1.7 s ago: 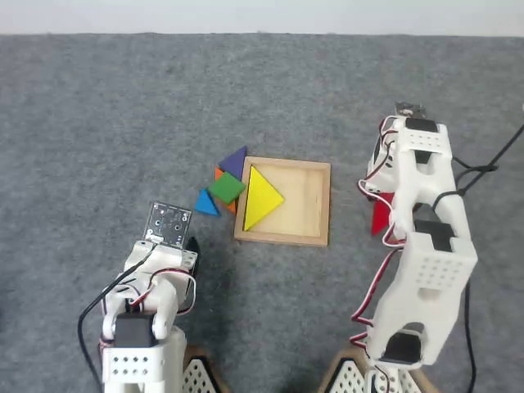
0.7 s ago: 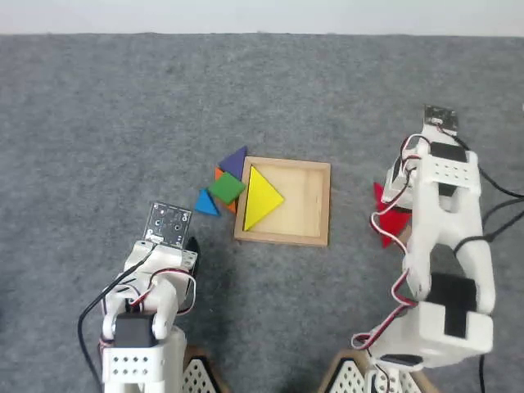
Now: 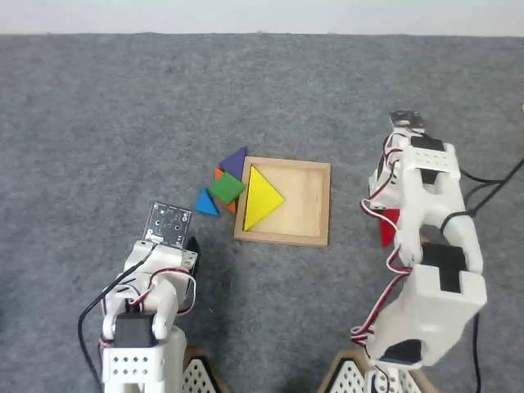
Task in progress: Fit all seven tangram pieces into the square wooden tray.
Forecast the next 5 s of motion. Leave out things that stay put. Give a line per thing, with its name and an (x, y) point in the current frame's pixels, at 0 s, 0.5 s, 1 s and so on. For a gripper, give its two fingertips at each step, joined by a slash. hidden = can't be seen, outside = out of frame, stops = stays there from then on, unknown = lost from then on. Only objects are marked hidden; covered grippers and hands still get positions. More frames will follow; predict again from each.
red large triangle: (390, 213) (390, 213) (388, 211) (387, 209) (374, 202) (343, 191) (315, 185) (299, 177) (291, 174) (294, 180) (297, 182)
right gripper: (379, 206)/(404, 201) (378, 207)/(402, 201) (377, 206)/(400, 199) (375, 204)/(397, 198) (363, 197)/(385, 190) (332, 186)/(354, 179) (305, 178)/(326, 175) (290, 167)/(309, 174) (281, 159)/(296, 175) (284, 164)/(298, 181) (291, 163)/(305, 176)

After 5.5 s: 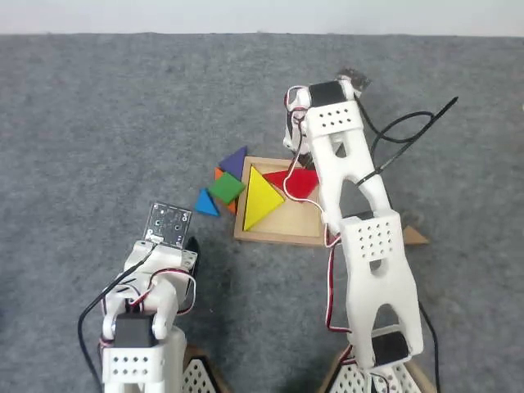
red large triangle: (297, 182) (295, 181) (293, 181) (291, 180) (285, 178) stops
left gripper: (185, 242)/(192, 239) (185, 242)/(192, 239) (185, 242)/(192, 239) (185, 242)/(192, 239) (185, 242)/(192, 239) (185, 242)/(192, 239) (185, 242)/(192, 239) (201, 249)/(209, 250) (166, 231)/(174, 232) (164, 206)/(172, 206) (211, 189)/(219, 191)
right gripper: (306, 162)/(317, 170) (296, 168)/(306, 173) (282, 169)/(292, 173) (287, 162)/(296, 166) (272, 163)/(282, 166) (275, 148)/(285, 147) (309, 165)/(319, 162) (350, 214)/(358, 212) (362, 228)/(370, 226) stops

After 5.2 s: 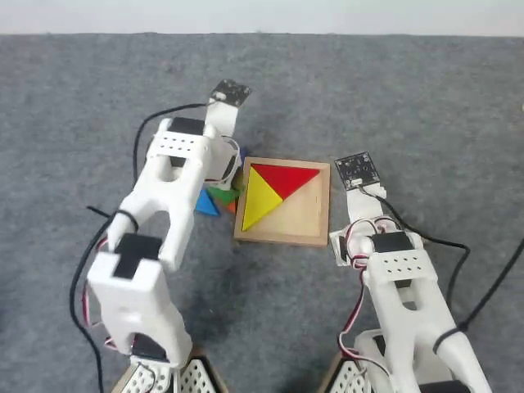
orange parallelogram: (225, 191) (208, 186) (191, 181) (187, 177) (186, 175) (184, 177) (183, 180) (192, 185) (204, 189) stops
green square: (224, 189) (201, 187) (177, 185) (169, 185) (165, 184) (162, 183) (159, 184) (158, 185) (158, 185) (158, 185) hidden
light blue small triangle: (206, 204) (196, 208) (186, 213) (184, 214) (183, 214) (183, 214) (182, 216) stops
left gripper: (229, 183)/(237, 185) (215, 179)/(224, 182) (202, 175)/(210, 178) (190, 173)/(198, 176) (186, 169)/(194, 172) (194, 173)/(202, 176) (189, 180)/(198, 184) (191, 180)/(204, 188) (195, 178)/(215, 192) stops

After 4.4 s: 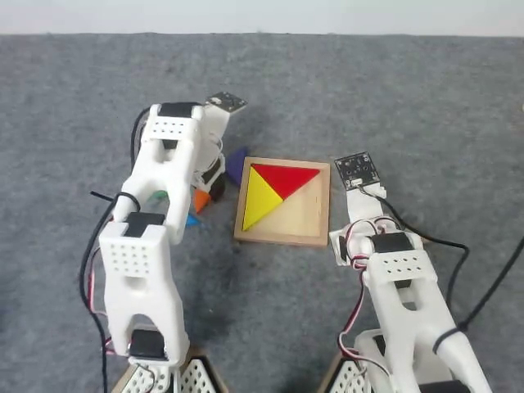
orange parallelogram: (203, 191) (201, 190) (200, 189) (199, 190) (198, 189) (196, 188) (196, 188) (196, 188) (196, 188) stops
left gripper: (194, 180)/(216, 196) (192, 176)/(216, 192) (191, 173)/(215, 188) (187, 183)/(210, 198) (189, 183)/(213, 199) (192, 182)/(216, 201) (190, 182)/(215, 201) (189, 182)/(213, 201) (188, 182)/(210, 198) (186, 182)/(207, 195) (184, 179)/(203, 192)

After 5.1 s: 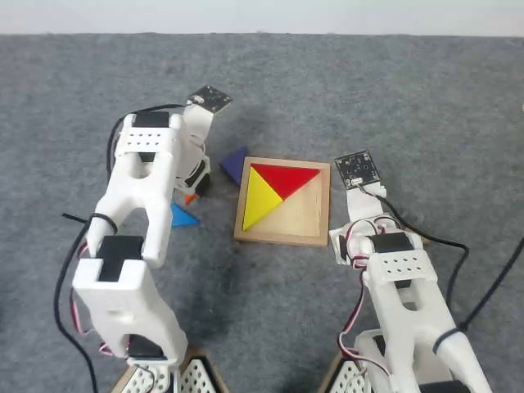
orange parallelogram: (194, 183) (198, 193) (196, 192) (195, 190) (195, 188) (197, 191) (199, 194) (208, 194) (221, 195) (224, 198) (224, 198)
left gripper: (183, 179)/(202, 192) (193, 187)/(218, 203) (187, 185)/(211, 201) (188, 181)/(211, 196) (191, 176)/(214, 192) (191, 180)/(211, 197) (190, 185)/(209, 201) (192, 185)/(208, 200) (201, 185)/(216, 199) (209, 187)/(227, 197) (212, 188)/(233, 196)

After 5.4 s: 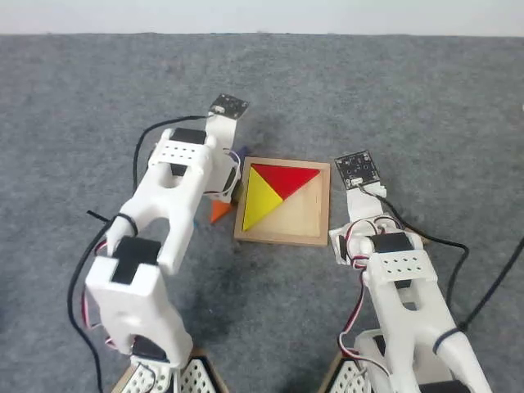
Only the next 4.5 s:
orange parallelogram: (224, 198) (221, 200) (223, 192) (270, 188) (308, 194) (314, 195) stops
left gripper: (213, 191)/(236, 199) (212, 192)/(234, 199) (216, 184)/(237, 190) (263, 179)/(283, 187) (300, 184)/(320, 191) (306, 181)/(326, 188) (308, 175)/(327, 182) (309, 169)/(328, 175) (276, 164)/(294, 170) (219, 159)/(237, 165)
right gripper: (361, 228)/(369, 226) (361, 228)/(369, 226) (368, 227)/(377, 226) (398, 224)/(406, 224) (413, 223)/(421, 223) (413, 223)/(421, 223) (413, 223)/(421, 223) (413, 223)/(421, 223) (406, 222)/(414, 222) (395, 220)/(403, 220)

